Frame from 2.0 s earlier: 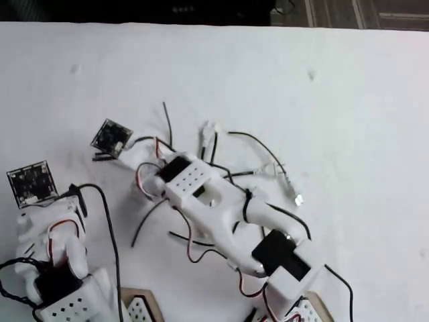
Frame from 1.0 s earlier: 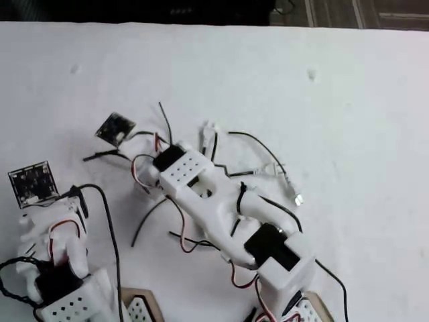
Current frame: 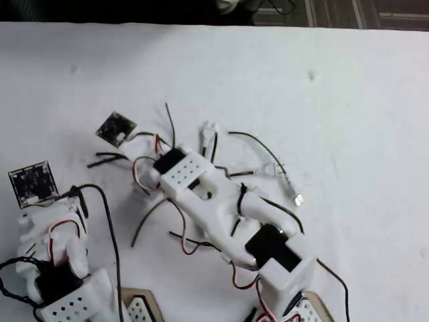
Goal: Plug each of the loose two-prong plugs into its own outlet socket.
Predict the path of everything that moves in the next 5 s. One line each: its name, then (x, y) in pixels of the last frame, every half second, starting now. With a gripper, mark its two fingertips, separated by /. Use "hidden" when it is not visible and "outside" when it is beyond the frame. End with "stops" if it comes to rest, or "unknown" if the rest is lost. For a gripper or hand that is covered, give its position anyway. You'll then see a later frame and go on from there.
white outlet socket with black cord: (155, 177) (155, 177) (155, 177) (156, 177) (169, 165) (233, 107) (258, 109) (261, 111) stops
white two-prong plug with black cord: (137, 168) (140, 168) (140, 167) (139, 165) (153, 151) (226, 92) (252, 91) (256, 96) stops
left gripper: (45, 195)/(52, 193) (45, 195)/(52, 193) (45, 195)/(52, 193) (45, 195)/(52, 193) (45, 195)/(52, 193) (45, 195)/(52, 193) (45, 195)/(52, 193) (47, 192)/(53, 190) (77, 175)/(84, 175) (99, 163)/(106, 165) (120, 160)/(129, 169)
right gripper: (149, 186)/(159, 176) (148, 185)/(158, 175) (147, 183)/(157, 173) (147, 182)/(157, 172) (161, 169)/(171, 160) (231, 109)/(244, 103) (253, 109)/(266, 105) (247, 122)/(271, 114) (247, 150)/(273, 141) (264, 159)/(290, 154) (275, 156)/(302, 154)

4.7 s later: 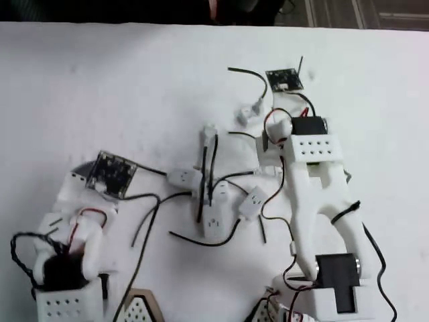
white outlet socket with black cord: (171, 174) (171, 174) (171, 174) (171, 173) (169, 172) (168, 151) (167, 120) (166, 120) (160, 116) (153, 129) (137, 151)
left gripper: (105, 160)/(111, 163) (130, 161)/(140, 173) (155, 161)/(169, 183) (174, 162)/(190, 189) (167, 165)/(176, 178) (159, 148)/(163, 153) (151, 120)/(155, 125) (148, 120)/(152, 125) (144, 115)/(148, 120) (136, 125)/(140, 129) (115, 150)/(119, 154)

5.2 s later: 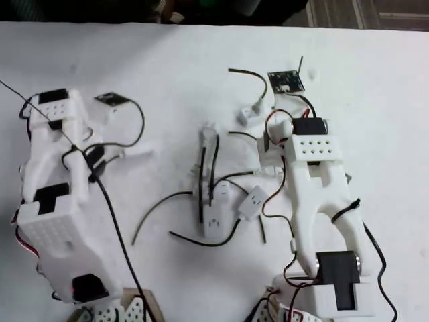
white outlet socket with black cord: (127, 159) (129, 166) (130, 174) stops
left gripper: (103, 160)/(107, 164) (103, 169)/(111, 177) (103, 178)/(115, 190) (92, 181)/(108, 192) (82, 191)/(98, 197) (80, 198)/(97, 203) stops
right gripper: (276, 157)/(303, 154) (276, 158)/(303, 155) (276, 159)/(302, 156) (266, 169)/(291, 161) (258, 172)/(278, 157) (240, 164)/(258, 145) (218, 153)/(236, 135) (233, 157)/(249, 138) (260, 171)/(274, 150) (266, 176)/(280, 157) (269, 174)/(279, 162)

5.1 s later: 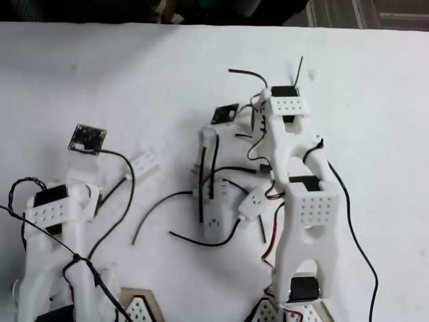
white two-prong plug with black cord: (255, 174) (247, 163) (229, 158) (227, 168) stops
white two-prong plug with black cord: (285, 174) hidden hidden (266, 162) (266, 162) (267, 166) (269, 163) (267, 164) (264, 162) (252, 151) (220, 143)
left gripper: (81, 199)/(98, 203) (81, 199)/(98, 203) (81, 199)/(98, 203) (81, 199)/(98, 203) (81, 199)/(98, 203) (81, 199)/(98, 203) (81, 199)/(98, 203) (81, 199)/(98, 203) (81, 199)/(98, 203) (81, 194)/(97, 198) (81, 172)/(93, 175)
right gripper: (269, 173)/(278, 164) (271, 168)/(279, 160) (271, 167)/(279, 158) (274, 171)/(283, 162) (273, 180)/(281, 169) (272, 185)/(281, 174) (273, 183)/(282, 172) (271, 184)/(280, 173) (269, 180)/(277, 169) (260, 171)/(269, 160) (230, 170)/(242, 160)

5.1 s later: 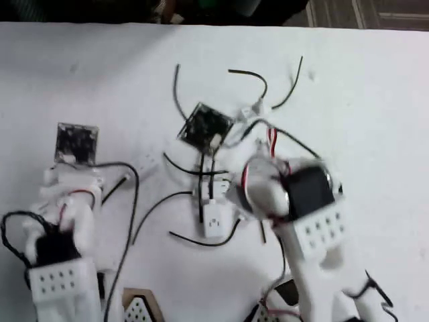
white two-prong plug with black cord: (213, 142) (194, 168) (174, 188) (180, 199) (194, 202) (202, 187) (225, 169) stops
left gripper: (81, 168)/(92, 170) (111, 146)/(116, 146) (144, 158)/(149, 159) (169, 179)/(174, 182) (159, 180)/(164, 183) (124, 168)/(130, 168) (94, 162)/(100, 162) (108, 163)/(117, 168) (123, 164)/(133, 174) (134, 166)/(147, 179) (133, 169)/(150, 182)
right gripper: (224, 170)/(236, 160) (203, 206)/(215, 193) (188, 227)/(199, 211) (180, 230)/(189, 214) (178, 226)/(187, 210) (188, 209)/(198, 195) (205, 191)/(217, 179) stops

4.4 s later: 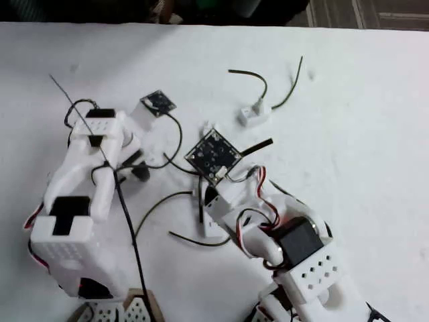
white outlet socket with black cord: (131, 176) (133, 178) (135, 180) (137, 184) (139, 190) stops
white two-prong plug with black cord: (225, 170) (225, 170) (225, 170) (224, 170) (224, 170) (223, 170) (162, 153) (146, 148) (140, 147) stops
left gripper: (134, 165)/(147, 178) (134, 168)/(149, 181) (133, 172)/(152, 184) (135, 175)/(155, 188) (139, 179)/(160, 193) (72, 145)/(86, 156) (54, 185)/(71, 192) (58, 199)/(76, 202) (59, 202)/(78, 205) stops
right gripper: (206, 192)/(218, 180) (206, 192)/(218, 180) (206, 192)/(218, 180) (206, 192)/(218, 180) (206, 193)/(218, 180) (206, 193)/(218, 181) (158, 180)/(169, 169) (146, 177)/(157, 166) (143, 175)/(153, 165) stops

